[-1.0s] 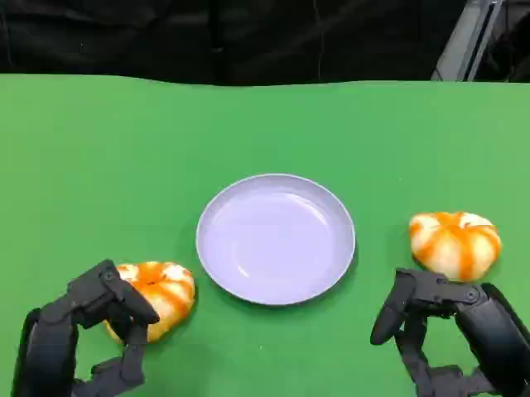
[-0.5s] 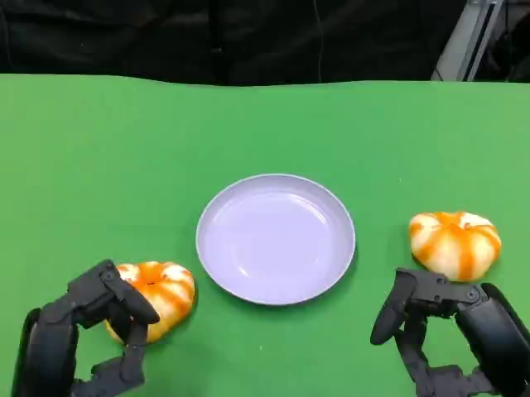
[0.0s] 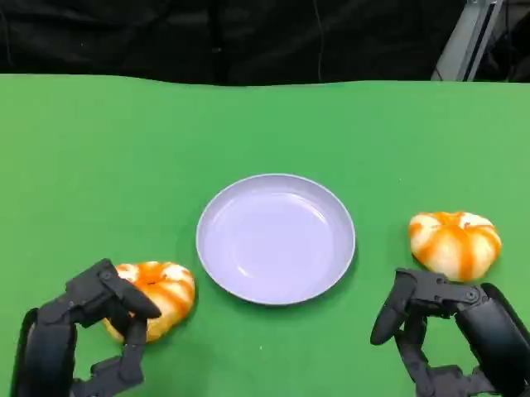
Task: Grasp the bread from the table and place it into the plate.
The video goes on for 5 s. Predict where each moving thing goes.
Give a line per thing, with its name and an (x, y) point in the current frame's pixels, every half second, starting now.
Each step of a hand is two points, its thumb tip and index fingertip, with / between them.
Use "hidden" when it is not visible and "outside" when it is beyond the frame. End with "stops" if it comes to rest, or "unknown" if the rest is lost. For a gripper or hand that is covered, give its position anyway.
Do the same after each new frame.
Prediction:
orange striped bread: (148, 302) (148, 302) (148, 302) (148, 302) (159, 270) (171, 236) (236, 210) (269, 228) (277, 253) stops
left robot hand: (138, 318)/(160, 314) (166, 353)/(154, 246) (164, 364)/(161, 246) (166, 358)/(173, 276) (175, 318)/(184, 260) (184, 276)/(196, 239) (243, 246)/(261, 212) (273, 255)/(303, 187) (263, 280)/(289, 177) (235, 288)/(241, 194) (189, 299)/(195, 238)

